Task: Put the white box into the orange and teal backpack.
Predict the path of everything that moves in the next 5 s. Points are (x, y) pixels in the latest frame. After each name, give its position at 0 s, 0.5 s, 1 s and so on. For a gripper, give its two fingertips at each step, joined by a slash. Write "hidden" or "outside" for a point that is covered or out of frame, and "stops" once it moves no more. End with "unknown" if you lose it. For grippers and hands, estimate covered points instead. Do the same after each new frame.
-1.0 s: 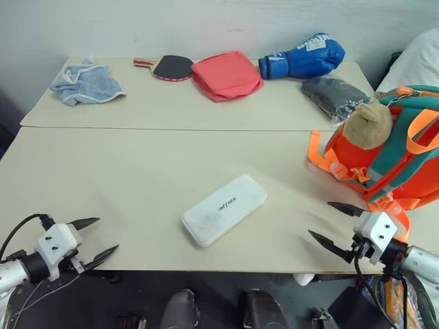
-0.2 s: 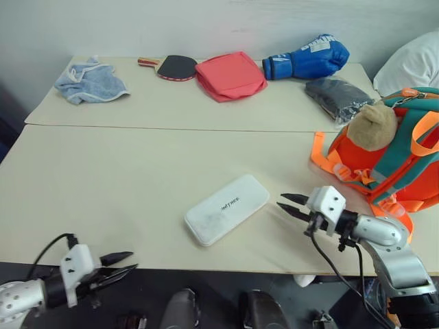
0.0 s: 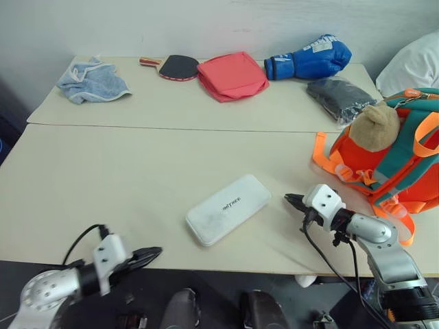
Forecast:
white box: (226, 210) (226, 210) (232, 205) (234, 211) (239, 213) (241, 215) (228, 210) (233, 206) (218, 167) (209, 161) (168, 131)
orange and teal backpack: (396, 151) (396, 151) (396, 151) (398, 152) (400, 154) (401, 156) (401, 156) (401, 156) (401, 156) (394, 149) (370, 145)
tan plush keychain: (370, 125) (370, 125) (370, 125) (372, 126) (376, 128) (379, 130) (379, 130) (379, 130) (379, 130) (365, 123) (323, 118)
left gripper: (162, 248)/(163, 250) (191, 230)/(191, 232) (189, 209)/(189, 211) (188, 204)/(185, 208) (190, 199)/(183, 205) (196, 197)/(185, 205) (222, 202)/(210, 206) (223, 204)/(214, 208) (205, 175)/(199, 179) (197, 169)/(192, 174) (162, 141)/(159, 146)
right gripper: (285, 195)/(284, 197) (270, 186)/(269, 188) (272, 191)/(271, 193) (277, 206)/(277, 209) (282, 210)/(282, 212) (284, 211)/(284, 213) (273, 210)/(273, 212) (280, 220)/(280, 222) (406, 232)/(369, 240) (400, 166)/(362, 167) (317, 154)/(311, 154)

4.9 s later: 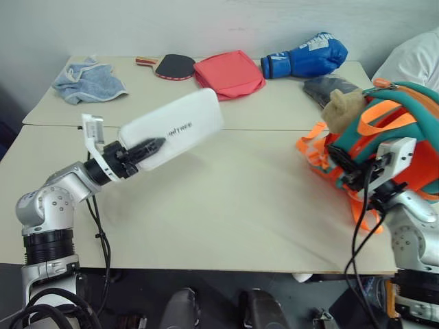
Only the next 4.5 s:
white box: (171, 130) (153, 139) (155, 137) (219, 160) hidden hidden hidden hidden hidden hidden
orange and teal backpack: (386, 143) (304, 154) (307, 162) (313, 167) (316, 166) (308, 164) (306, 159) (305, 154) (300, 152) (293, 160)
tan plush keychain: (344, 112) (237, 140) (263, 166) (260, 181) (252, 168) (243, 167) (249, 164) (255, 156) (234, 113) (207, 149)
left gripper: (165, 139)/(162, 145) (150, 147)/(147, 152) (146, 150)/(143, 156) (204, 171)/(199, 176) (296, 144)/(292, 149) (269, 130)/(263, 146) (259, 136)/(259, 167) (251, 138)/(259, 173) (227, 106)/(233, 121) (204, 145)/(208, 155)
right gripper: (333, 146)/(327, 146) (250, 185)/(245, 186) (284, 198)/(279, 199) (279, 204)/(273, 206) (276, 202)/(270, 203) (274, 199)/(269, 200) (274, 191)/(269, 191) (273, 182)/(268, 182) (272, 179)/(267, 179) (277, 186)/(272, 186)

